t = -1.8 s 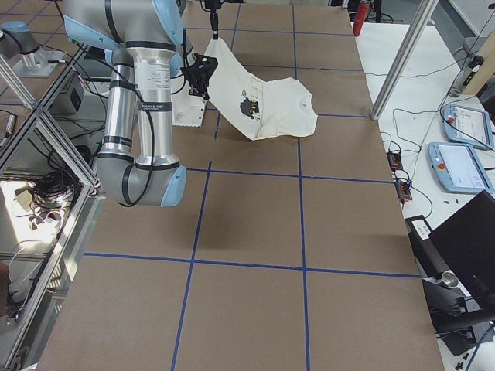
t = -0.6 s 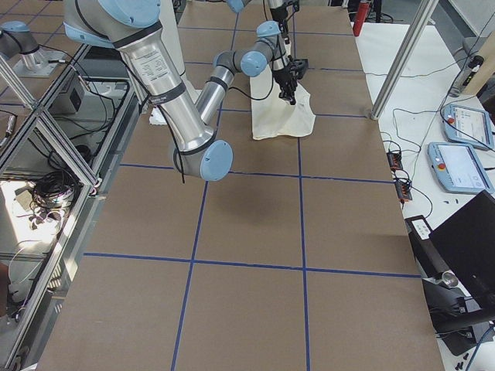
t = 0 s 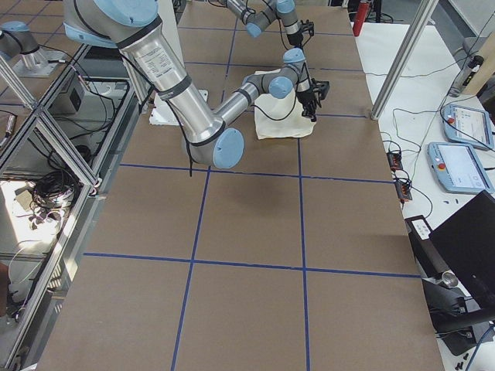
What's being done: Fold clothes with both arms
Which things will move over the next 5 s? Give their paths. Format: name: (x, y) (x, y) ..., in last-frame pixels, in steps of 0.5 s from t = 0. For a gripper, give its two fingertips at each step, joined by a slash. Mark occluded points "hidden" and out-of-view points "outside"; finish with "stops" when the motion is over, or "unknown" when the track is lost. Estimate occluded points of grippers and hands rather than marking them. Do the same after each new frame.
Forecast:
robot's left gripper: (303, 63)/(303, 63) (301, 70)/(301, 71) (299, 68)/(298, 73) (288, 60)/(284, 67) (269, 61)/(265, 67) (262, 69)/(259, 74) (258, 74)/(255, 78) (255, 77)/(253, 80) (253, 79)/(251, 82) (253, 81)/(252, 84) (258, 79)/(258, 80)
robot's right gripper: (314, 121)/(314, 121) (314, 125)/(314, 126) (314, 120)/(313, 125) (310, 111)/(309, 124) stops

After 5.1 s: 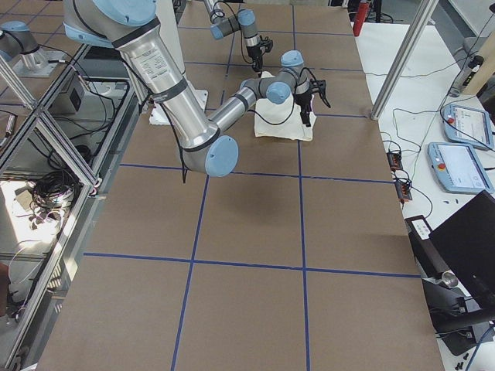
cream T-shirt: (284, 108) (293, 103) (303, 97) (313, 91) (313, 92) (313, 92) (313, 92) (313, 92) (310, 95) (305, 102) (299, 108)
robot's left gripper: (261, 77)/(261, 78) (281, 68)/(281, 68) (311, 67)/(311, 68) (332, 69)/(332, 70) (325, 65)/(322, 71) (320, 62)/(317, 69) stops
robot's right gripper: (309, 113)/(309, 126) (309, 112)/(309, 126) (309, 112)/(309, 126) (310, 111)/(309, 125) (312, 103)/(309, 116) (316, 102)/(312, 112) (309, 107)/(306, 115) (306, 111)/(303, 118) (305, 113)/(304, 116) (302, 113)/(302, 113) (284, 124)/(284, 124)

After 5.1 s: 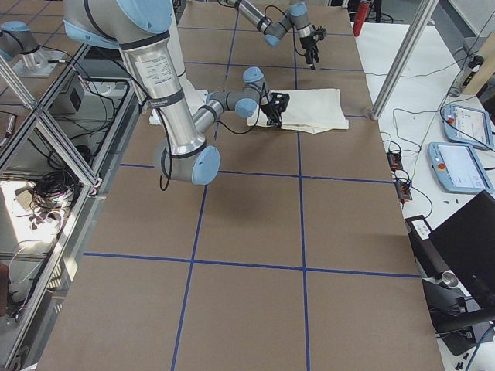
robot's left gripper: (317, 63)/(313, 70) (317, 64)/(313, 70) (311, 60)/(306, 65) (303, 53)/(298, 59) stops
robot's right gripper: (280, 126)/(280, 126) (276, 122)/(274, 128) (269, 100)/(269, 114) (261, 97)/(261, 111) (252, 107)/(256, 116) (248, 115)/(253, 119) (246, 118)/(250, 120) (246, 121)/(249, 123) (249, 121)/(249, 121) (252, 123)/(252, 123) (245, 131)/(245, 131)

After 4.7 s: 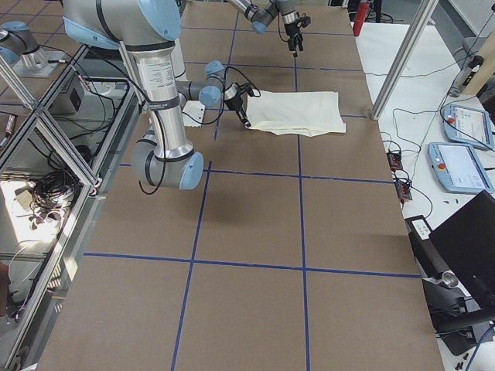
robot's right gripper: (249, 126)/(250, 127) (242, 133)/(242, 133) (243, 128)/(244, 132) (252, 123)/(255, 133) (254, 128)/(257, 136) (253, 130)/(257, 138) (256, 133)/(261, 142) (261, 142)/(265, 150) (271, 137)/(275, 146) (283, 126)/(287, 136) (298, 128)/(301, 139)

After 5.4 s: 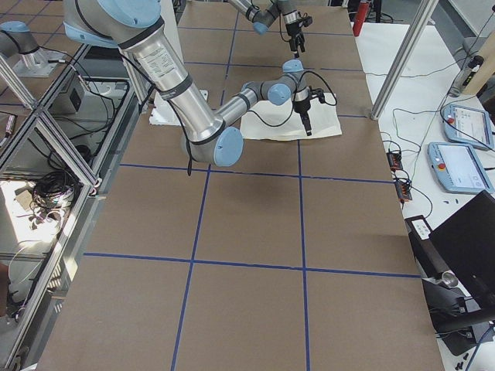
robot's left gripper: (303, 53)/(297, 59) (303, 53)/(297, 59) (303, 53)/(298, 59) (304, 53)/(298, 59) (304, 53)/(298, 58) (302, 49)/(298, 54) (280, 56)/(278, 57) (260, 72)/(263, 72) (250, 90)/(253, 91) (248, 92)/(251, 93) (247, 92)/(250, 94)
robot's right gripper: (306, 125)/(309, 135) (297, 129)/(301, 138) (295, 133)/(301, 142) (299, 144)/(307, 152) (307, 143)/(314, 153) (296, 136)/(299, 151) (278, 129)/(275, 148) (276, 125)/(269, 143) (276, 121)/(268, 138) stops

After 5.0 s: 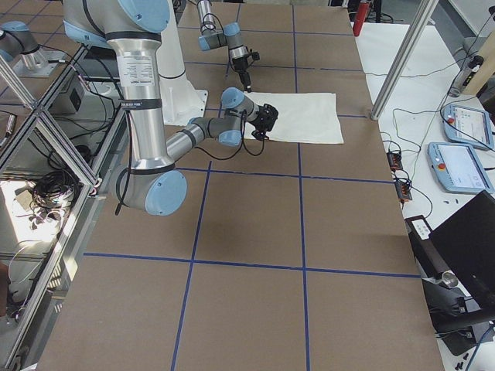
robot's right gripper: (276, 120)/(268, 137) (276, 120)/(268, 138) (276, 121)/(268, 138) (275, 121)/(268, 138) (271, 116)/(263, 132) (264, 112)/(253, 125) (253, 113)/(242, 125) (254, 117)/(243, 128) (257, 119)/(246, 130) (258, 120)/(248, 130) (255, 124)/(253, 127)

